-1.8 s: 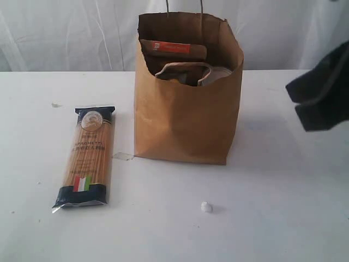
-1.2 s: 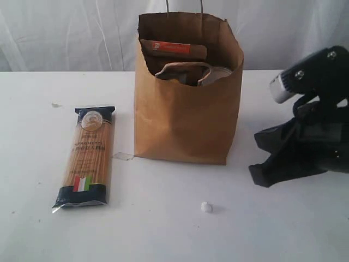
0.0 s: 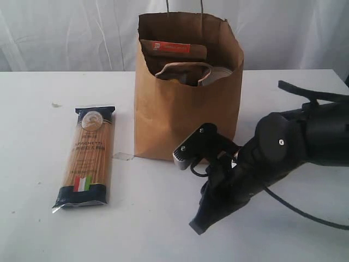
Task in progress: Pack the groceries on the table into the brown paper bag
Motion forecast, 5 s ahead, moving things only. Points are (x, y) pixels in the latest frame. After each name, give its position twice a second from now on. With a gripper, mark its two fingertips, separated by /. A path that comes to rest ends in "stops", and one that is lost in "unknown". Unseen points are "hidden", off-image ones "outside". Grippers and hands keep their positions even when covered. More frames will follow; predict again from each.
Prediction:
robot's right gripper: (205, 208)/(209, 202) (196, 201)/(206, 188) (198, 211)/(208, 198) (199, 210)/(207, 199) (198, 197)/(199, 196) (169, 234)/(170, 233) (145, 197)/(146, 196) outside (182, 41)/(189, 36) (234, 11)/(235, 11) outside

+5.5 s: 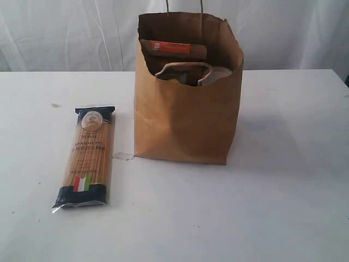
robot's left gripper: outside outside outside outside outside outside outside outside outside/(0, 129) (71, 138)/(75, 138) (59, 127)/(102, 135)

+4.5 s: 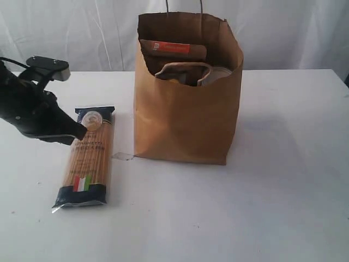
spaghetti packet: (88, 158) (88, 158) (88, 158) (88, 158) (88, 158) (76, 162) (61, 168) (40, 131) (18, 67) (76, 34) (154, 10)
robot's left gripper: (71, 138)/(75, 138) (59, 127)/(102, 135) (63, 117)/(107, 118) (70, 114)/(111, 117) (72, 129)/(112, 131) (74, 135)/(114, 134) (80, 138)/(98, 139) (38, 109)/(54, 114) outside/(14, 53) outside outside

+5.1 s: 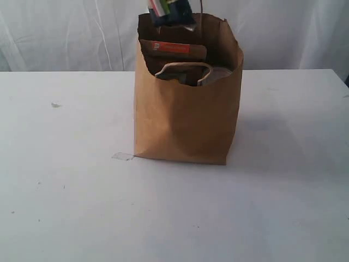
spaghetti packet: (169, 5) (203, 4) (189, 10) (199, 29) (209, 48) (213, 57) stops
robot's left gripper: outside outside outside outside outside/(210, 2) outside/(215, 2) outside outside outside outside outside

